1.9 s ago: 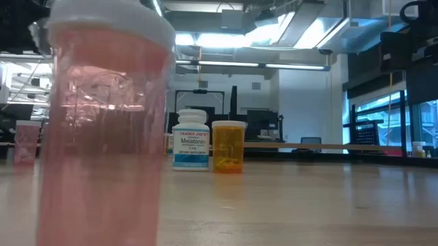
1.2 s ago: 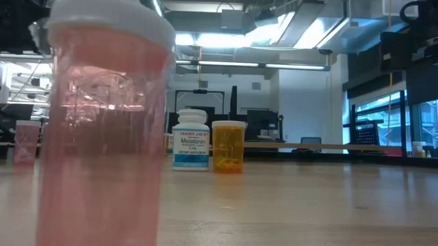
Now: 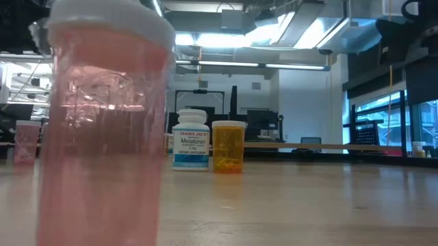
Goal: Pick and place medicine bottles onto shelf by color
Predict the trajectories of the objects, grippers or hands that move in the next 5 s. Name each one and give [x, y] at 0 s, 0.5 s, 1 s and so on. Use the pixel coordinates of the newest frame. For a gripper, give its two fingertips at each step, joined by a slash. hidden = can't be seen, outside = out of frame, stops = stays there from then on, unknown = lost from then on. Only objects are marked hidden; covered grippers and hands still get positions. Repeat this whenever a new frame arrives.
robot's left gripper: [107, 41]/[87, 28] [107, 41]/[87, 28] [107, 41]/[87, 28] [109, 31]/[95, 19] [112, 0]/outside outside [135, 2]/outside [144, 18]/outside [146, 19]/[145, 2] stops
robot's right gripper: outside/[377, 24] outside/[363, 21] outside/[350, 15] outside/[342, 1] outside outside outside outside outside outside outside/[347, 14]

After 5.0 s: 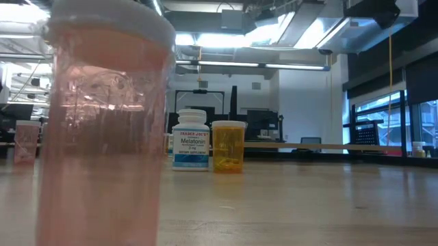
robot's right gripper: outside/[347, 14] [427, 4]/[399, 37] outside/[427, 76] outside/[436, 103] outside outside outside outside outside outside outside/[435, 132]

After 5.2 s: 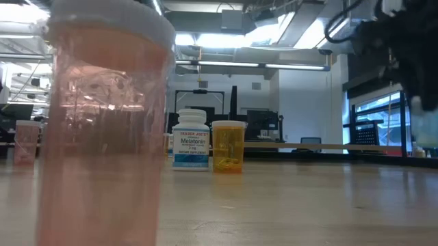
small pale green translucent bottle: [426, 124] [361, 77] [328, 72] [328, 85] [329, 106] [333, 118] [334, 129] [336, 131] stops
robot's left gripper: [148, 17]/[143, 6] [148, 17]/[143, 6] [153, 24]/[155, 15] [154, 37]/[160, 32] [149, 46]/[160, 41] [147, 49]/[158, 46] [145, 50]/[157, 49] [145, 50]/[157, 49] [143, 49]/[155, 49] stops
robot's right gripper: [427, 112]/[417, 117] [356, 70]/[358, 76] [322, 66]/[330, 70] [322, 83]/[331, 85] [325, 104]/[334, 104] [327, 114]/[336, 113] [330, 127]/[339, 125] [331, 127]/[340, 126] [333, 127]/[342, 126] [333, 127]/[342, 126] [327, 127]/[336, 127]

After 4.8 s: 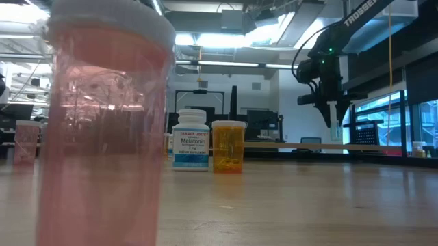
robot's right gripper: [329, 127]/[338, 127] [328, 131]/[337, 131] [328, 131]/[337, 131] [325, 132]/[338, 132] [323, 128]/[337, 128] [323, 110]/[336, 112] [304, 95]/[316, 98] [301, 119]/[313, 120] [305, 132]/[317, 131] [308, 132]/[320, 130] [310, 132]/[322, 130]

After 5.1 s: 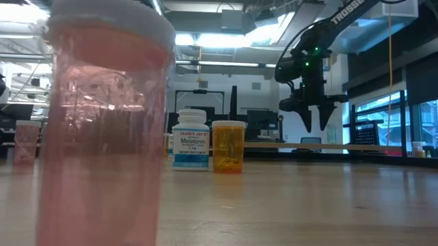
robot's left gripper: [145, 50]/[156, 49] [145, 50]/[156, 49] [145, 50]/[156, 49] [145, 50]/[156, 49] [145, 50]/[156, 49] [145, 50]/[156, 50] [141, 53]/[151, 54] [144, 50]/[145, 50] [103, 55]/[91, 45] [95, 53]/[83, 41] [97, 54]/[86, 43]
robot's right gripper: [310, 132]/[322, 130] [313, 132]/[325, 129] [315, 132]/[327, 129] [312, 132]/[324, 130] [312, 132]/[325, 130] [304, 123]/[316, 122] [293, 74]/[295, 81] [297, 49]/[295, 61] [291, 45]/[290, 58] [271, 41]/[268, 54] [262, 47]/[260, 61]

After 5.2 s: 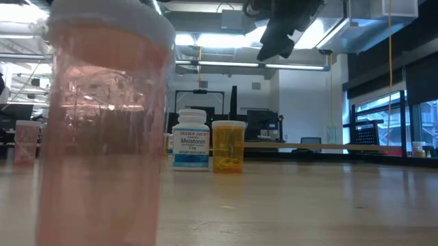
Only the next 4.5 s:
robot's left gripper: [97, 54]/[86, 43] [98, 54]/[86, 44] [98, 54]/[86, 44] [99, 54]/[89, 46] [92, 49]/[70, 33] stops
robot's right gripper: [262, 46]/[259, 61] [261, 41]/[258, 60] [253, 61]/[248, 79] [246, 80]/[238, 99] [244, 79]/[239, 99] [243, 79]/[239, 99] [227, 67]/[224, 88] [226, 66]/[224, 88] [225, 66]/[224, 89] [222, 61]/[227, 94]

